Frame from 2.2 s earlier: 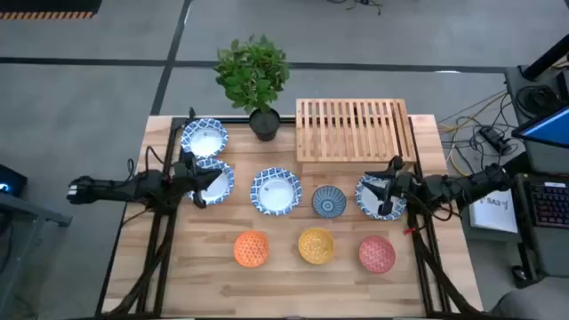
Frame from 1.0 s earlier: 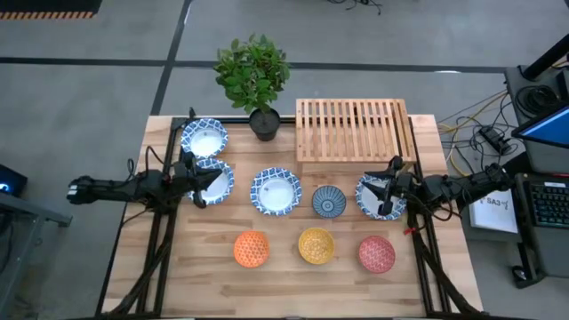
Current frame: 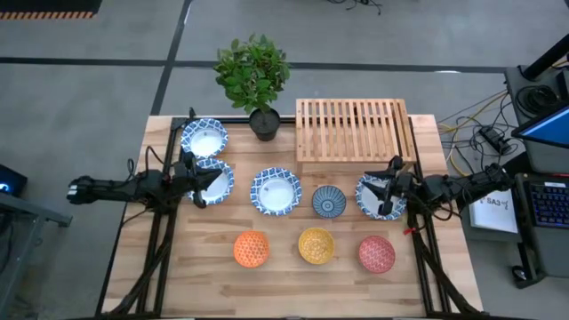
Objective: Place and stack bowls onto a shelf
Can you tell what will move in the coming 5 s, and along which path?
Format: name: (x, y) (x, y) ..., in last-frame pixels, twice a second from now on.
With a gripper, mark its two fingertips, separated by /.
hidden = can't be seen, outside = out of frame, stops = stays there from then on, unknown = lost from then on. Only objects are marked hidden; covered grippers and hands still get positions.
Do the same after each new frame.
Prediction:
blue and white patterned bowl: (380, 196) (380, 196) (380, 196) (380, 196) (380, 196) (380, 196) (380, 196) (380, 196) (367, 174) (349, 148) (332, 121)
robot's left gripper: (222, 170)/(222, 171) (208, 156)/(208, 156) (203, 150)/(203, 150) (195, 146)/(195, 146) stops
robot's right gripper: (360, 183)/(362, 175) (371, 183)/(369, 176) (351, 175)/(352, 167) (353, 187)/(357, 181) (373, 210)/(378, 205) (370, 217)/(374, 210) (364, 218)/(368, 211) (366, 218)/(369, 213) (369, 213)/(369, 213) (358, 208)/(358, 207) (340, 144)/(340, 144)

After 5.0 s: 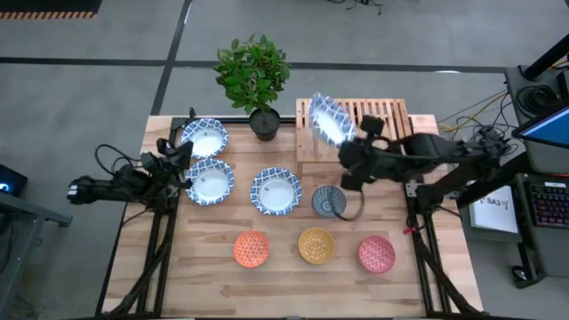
robot's left gripper: (193, 142)/(193, 142) (196, 144)/(196, 144) (196, 144)/(196, 144) (195, 144)/(195, 144) (196, 144)/(196, 144) (209, 150)/(209, 150) (231, 154)/(231, 154) (244, 171)/(244, 171) (256, 169)/(256, 169) (255, 170)/(260, 176) (259, 177)/(261, 179)
robot's right gripper: (340, 144)/(340, 144) (332, 136)/(332, 136) (332, 141)/(332, 141) (329, 143)/(329, 142) (328, 148)/(331, 137) (327, 172)/(331, 160) (328, 201)/(331, 188) stops

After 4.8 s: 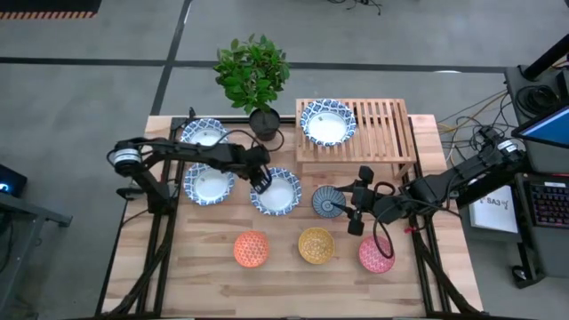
blue and white patterned bowl: (276, 191) (276, 192) (287, 179) (308, 153) (319, 136) (324, 117) (333, 113) (331, 121) (330, 126) stops
robot's left gripper: (257, 174)/(261, 179) (261, 178)/(261, 178) (268, 163)/(268, 163) (287, 144)/(287, 144) (295, 132)/(295, 132) (297, 122)/(297, 122) (308, 117)/(308, 117) (306, 116)/(308, 117) (305, 115)/(308, 116) (311, 120)/(316, 125) (290, 145)/(292, 153)
robot's right gripper: (331, 202)/(333, 190) (331, 202)/(333, 190) (337, 213)/(339, 201) (351, 223)/(351, 209) (358, 227)/(357, 213) (358, 227)/(357, 213) (358, 227)/(357, 213) (358, 227)/(357, 213) (358, 227)/(357, 213) (357, 220)/(358, 207) (354, 196)/(355, 192)

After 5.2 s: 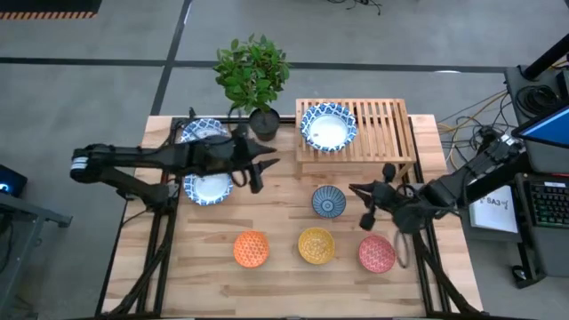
small blue striped bowl: (329, 202) (329, 202) (329, 202) (329, 202) (329, 202) (329, 202) (329, 201) (325, 198) (304, 191) (330, 130) (372, 111)
robot's left gripper: (275, 151)/(278, 158) (255, 169)/(256, 175) (236, 146)/(240, 151) (235, 150)/(238, 155) stops
robot's right gripper: (348, 185)/(348, 185) (333, 192)/(333, 192) (326, 203)/(326, 203) (322, 209)/(322, 209) (309, 212)/(316, 206) (310, 214)/(317, 208) (311, 213)/(316, 209) (312, 210)/(312, 210) (291, 212)/(292, 211) (317, 148)/(318, 147) (355, 107)/(356, 107)

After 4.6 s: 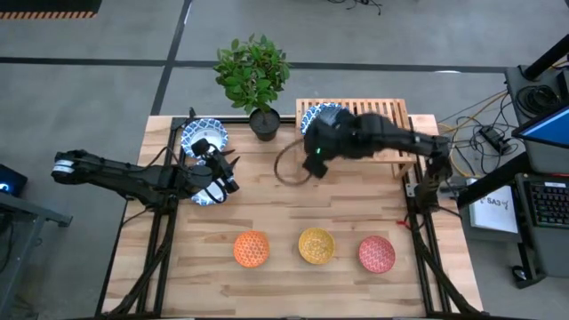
small blue striped bowl: (335, 123) (381, 109) (394, 113) (391, 116) (389, 118) (387, 119) (385, 120) stops
robot's right gripper: (320, 140)/(321, 139) (366, 107)/(367, 107) (375, 122)/(376, 122) (371, 126)/(372, 125) (371, 127)/(372, 126) (370, 126)/(371, 125) (368, 133)/(370, 132) (365, 135)/(369, 132) (364, 133)/(371, 128) (349, 118)/(356, 113) (334, 160)/(338, 151)

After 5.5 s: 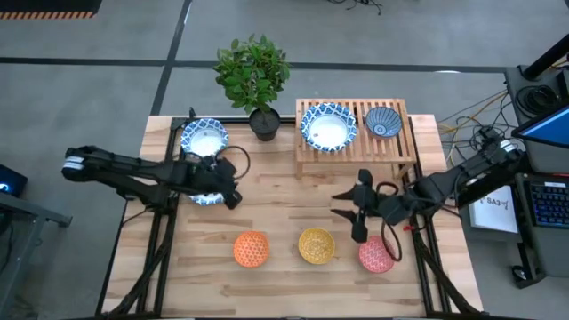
blue and white patterned bowl: (209, 181) (209, 181) (209, 181) (209, 181) (212, 183) (225, 188) (261, 182) (290, 169) (308, 153) (319, 134) (327, 118)
robot's left gripper: (234, 179)/(238, 183) (230, 189)/(234, 193) (225, 190)/(232, 199) (223, 192)/(229, 198) (226, 197)/(226, 197) (228, 203)/(228, 203) (255, 204)/(255, 204) (281, 192)/(281, 192) (301, 173)/(301, 173) (308, 148)/(308, 148) (313, 139)/(313, 139)
robot's right gripper: (330, 208)/(332, 198) (330, 215)/(331, 204) (334, 223)/(334, 212) (334, 223)/(334, 212) (334, 223)/(334, 213) (334, 223)/(334, 212) (335, 225)/(334, 215) (350, 243)/(348, 232) (360, 247)/(357, 236) stops

